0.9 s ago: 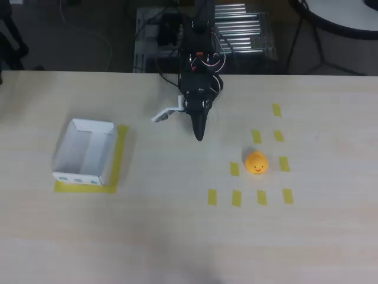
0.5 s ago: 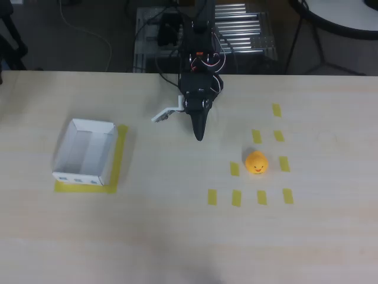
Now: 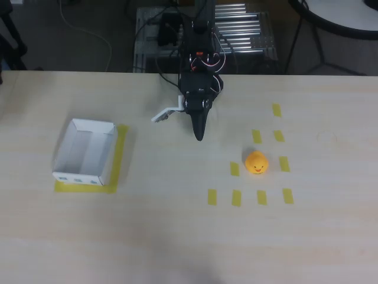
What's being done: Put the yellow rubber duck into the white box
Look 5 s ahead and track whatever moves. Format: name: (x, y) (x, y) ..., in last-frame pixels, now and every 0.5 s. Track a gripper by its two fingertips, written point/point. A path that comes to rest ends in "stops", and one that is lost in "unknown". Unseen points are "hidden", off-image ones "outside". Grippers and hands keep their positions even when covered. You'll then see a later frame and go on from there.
yellow rubber duck: (256, 162) (256, 162) (256, 162) (256, 162) (256, 162) (256, 162) (256, 162) (256, 162) (252, 159) (248, 156) (183, 122)
gripper: (200, 142)/(200, 142) (200, 142)/(200, 142) (200, 142)/(200, 142) (202, 142)/(202, 142) (208, 140)/(208, 140) (223, 139)/(253, 154) (236, 143)/(270, 161) (237, 152)/(268, 171) (246, 159)/(256, 165) (250, 158)/(256, 162) (174, 110)/(174, 109)

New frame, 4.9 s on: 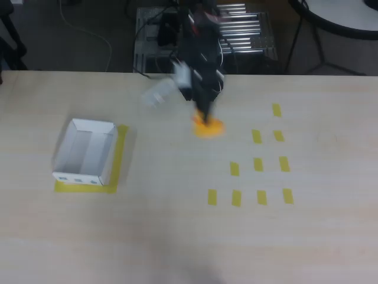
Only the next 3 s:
yellow rubber duck: (207, 125) (86, 108) (72, 136) (84, 146) (84, 156) stops
gripper: (201, 125)/(203, 126) (88, 105)/(83, 105) (71, 132)/(66, 134) (82, 143)/(79, 146) (87, 146)/(81, 157) (95, 131)/(94, 131) (196, 128)/(196, 128)

